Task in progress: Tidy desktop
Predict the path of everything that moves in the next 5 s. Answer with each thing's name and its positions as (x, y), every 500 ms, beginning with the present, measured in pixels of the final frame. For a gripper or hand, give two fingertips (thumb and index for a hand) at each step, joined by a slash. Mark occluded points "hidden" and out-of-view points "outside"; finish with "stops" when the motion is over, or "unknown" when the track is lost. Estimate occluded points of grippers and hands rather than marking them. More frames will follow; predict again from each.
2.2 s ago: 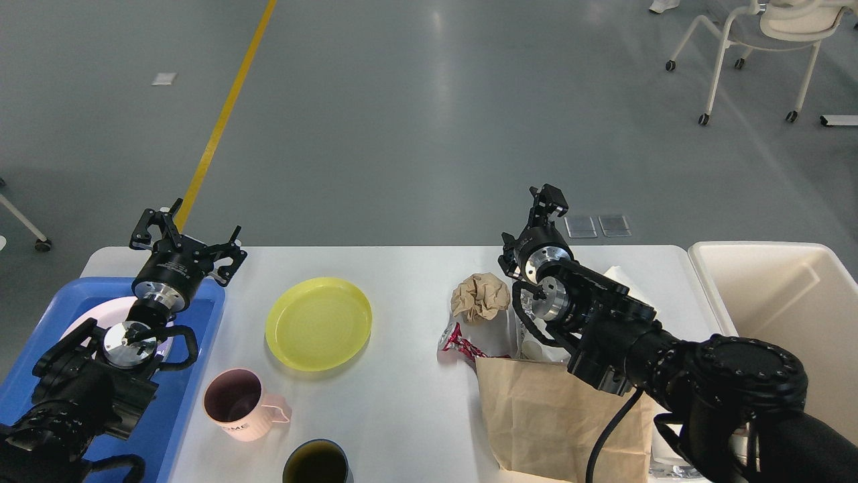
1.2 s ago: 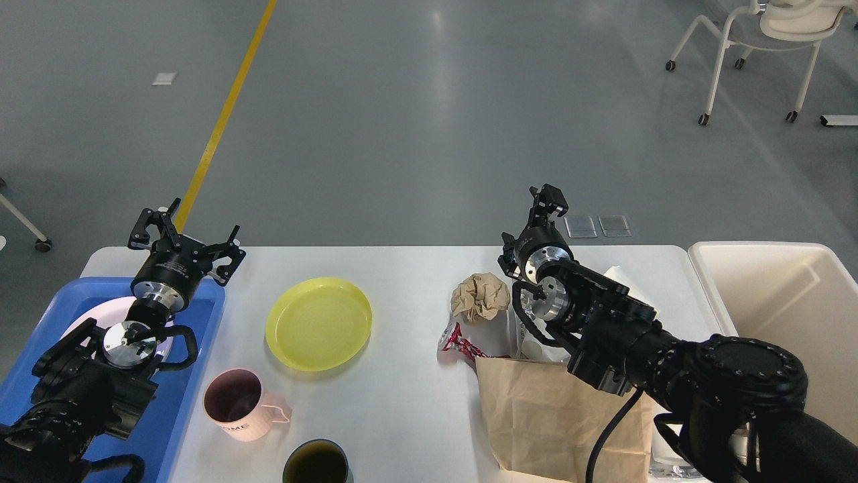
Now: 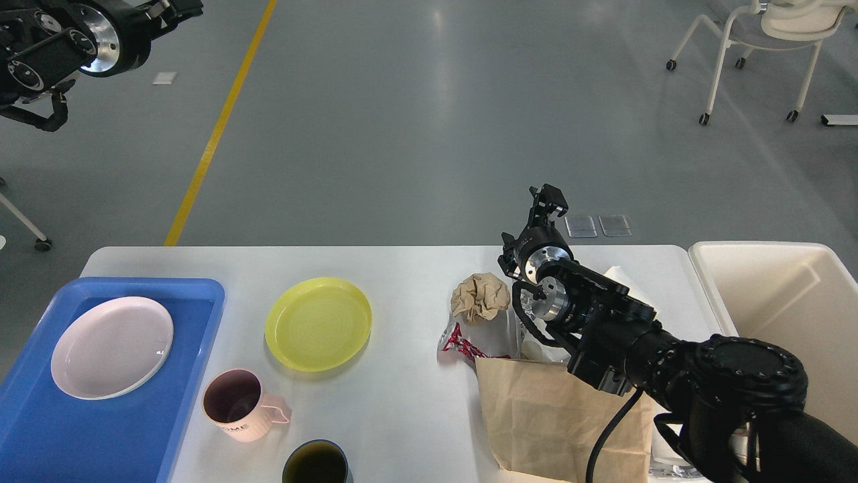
robot's left gripper: outside/(140, 34) (279, 191)/(216, 197) (275, 280)/(204, 266) (285, 302)/(215, 290) (290, 304)/(220, 292) (285, 320)/(215, 309) (263, 316)/(192, 312) (231, 372)/(159, 376) (226, 385)/(156, 389) (222, 383)/(156, 385) (238, 402)/(176, 404)

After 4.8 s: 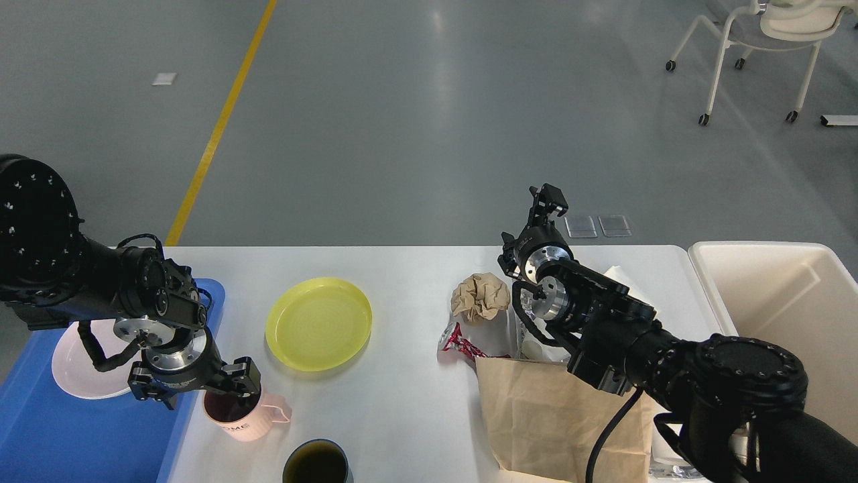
pink HOME mug: (243, 405) (249, 405) (249, 404) (235, 403) (225, 376) (161, 319) (65, 277) (11, 312) (0, 390) (0, 419) (1, 424)
robot's left gripper: (229, 396)/(165, 397) (237, 407)/(181, 412) (222, 406)/(197, 408) (201, 409)/(201, 409) (195, 392)/(195, 392) (133, 310)/(133, 310) (26, 245)/(26, 245) outside outside outside outside

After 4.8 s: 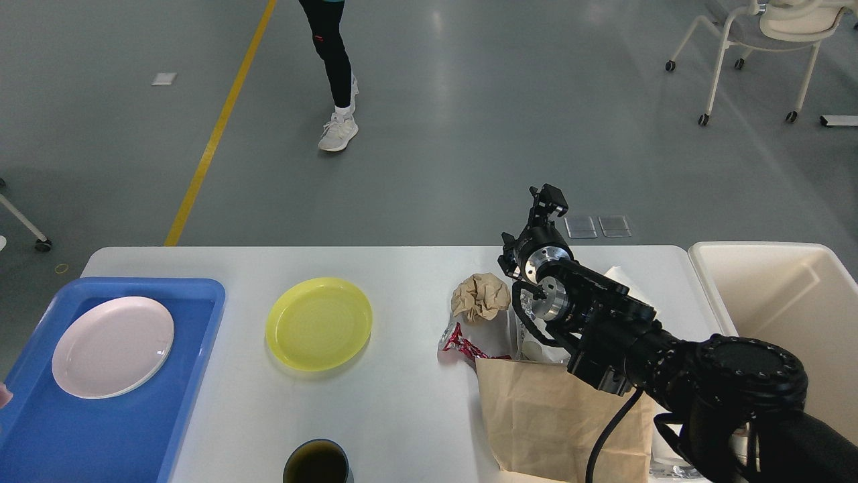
pink HOME mug: (0, 421) (2, 429) (4, 436) (6, 439) (5, 439) (8, 430) (13, 423) (16, 427) stops
human hand: outside outside outside outside (54, 260)/(48, 270) (64, 269)/(58, 277) (51, 250)/(46, 257) (28, 220)/(23, 228) outside outside outside
robot's left gripper: outside outside outside outside outside outside outside (2, 426)/outside outside (17, 329)/outside (173, 216)/(101, 221)

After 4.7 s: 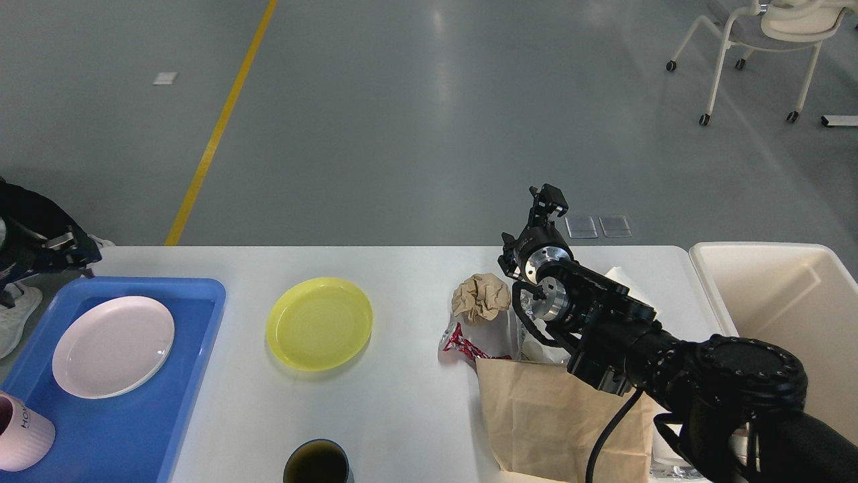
dark teal mug: (318, 474) (318, 474) (318, 474) (318, 474) (318, 474) (318, 474) (317, 474) (299, 482) (291, 478) (278, 429) (167, 283)
human hand: outside outside outside outside outside outside outside (93, 70)/(92, 82) (42, 68)/(40, 81) (45, 95)/(41, 107) outside
robot's left gripper: (67, 280)/outside (225, 216)/(155, 210) (279, 262)/(212, 251) (314, 388)/(257, 377) (305, 451)/(254, 437) (304, 469)/(254, 458) (307, 474)/(272, 468) outside outside (252, 430)/(252, 430) (150, 304)/(150, 304)

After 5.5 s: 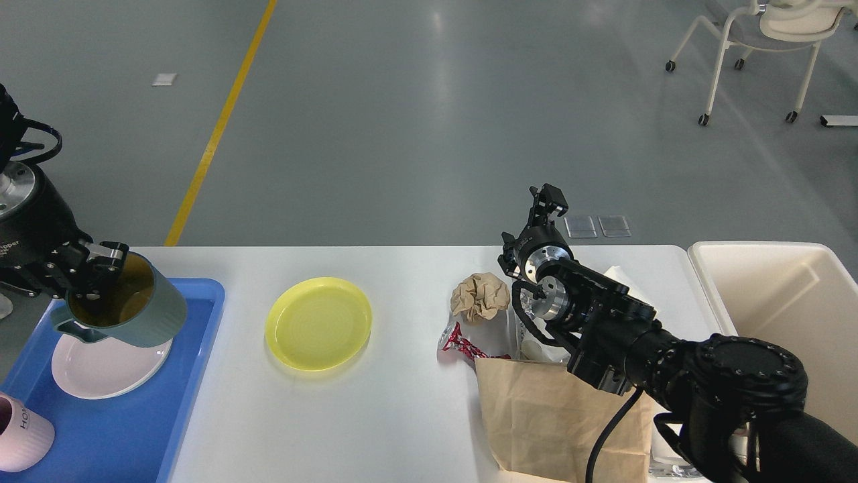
dark teal mug: (125, 301) (92, 370) (71, 434) (77, 447) (88, 445) (80, 441) stops
human hand: outside outside (16, 145)/(15, 157) (71, 152)/(67, 164) (93, 160)/(87, 175) (66, 160)/(67, 178) outside (17, 125)/(13, 131) outside (7, 176)/(4, 185) outside
robot's left gripper: (92, 297)/(92, 297) (55, 368)/(55, 368) (33, 440)/(33, 440) (39, 458)/(39, 458) (70, 450)/(42, 458) (86, 431)/(10, 455) (74, 415)/outside (114, 272)/(37, 298) (184, 250)/(115, 274) (241, 336)/(187, 360) (264, 337)/(221, 365)

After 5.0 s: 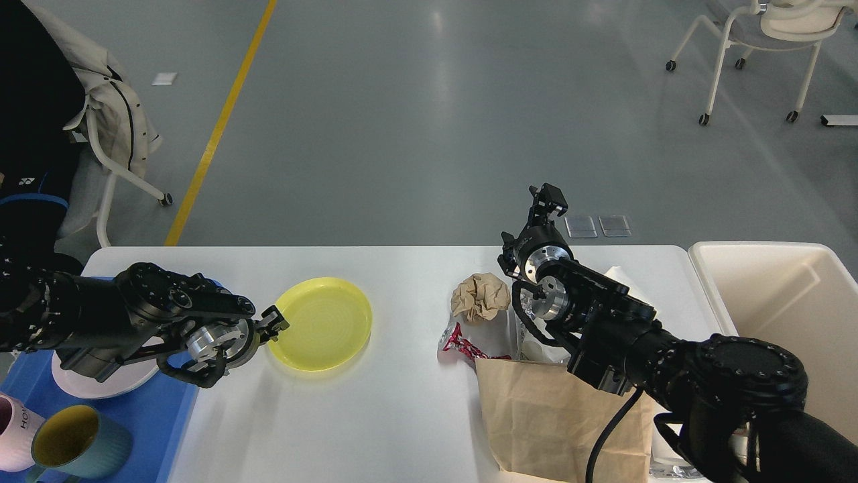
yellow plate: (319, 325) (319, 325) (319, 325) (318, 327) (312, 326) (327, 327) (304, 311) (253, 231) (216, 224) (113, 268) (76, 316)
robot's left gripper: (263, 336)/(219, 364) (273, 337)/(240, 362) (273, 352)/(258, 364) (267, 355)/(267, 355) (262, 356)/(262, 356) (272, 351)/(272, 351) (248, 336)/(248, 336) (182, 236)/(182, 236) (132, 216)/(132, 216) (23, 280)/(23, 280) outside

